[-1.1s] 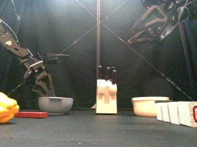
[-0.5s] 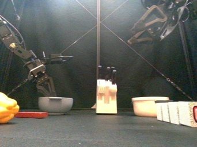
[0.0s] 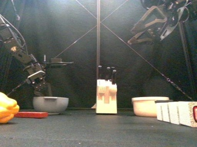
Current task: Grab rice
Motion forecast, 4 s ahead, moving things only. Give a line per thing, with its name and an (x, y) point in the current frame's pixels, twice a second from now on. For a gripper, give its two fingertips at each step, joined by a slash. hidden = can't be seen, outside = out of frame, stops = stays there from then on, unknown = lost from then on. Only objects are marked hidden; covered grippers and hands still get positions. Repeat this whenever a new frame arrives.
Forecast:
gray bowl: (51, 105) (43, 104) (44, 104) (45, 105) (46, 105) (46, 105) (46, 105) (44, 105) (43, 105)
robot's left gripper: (54, 101)/(54, 101) (52, 107)/(52, 108) (56, 105)/(57, 105) (57, 104)/(58, 104) (51, 97)/(52, 97) (47, 97)/(47, 98) (45, 101)/(44, 102) (43, 106)/(42, 108) (44, 106)/(43, 107)

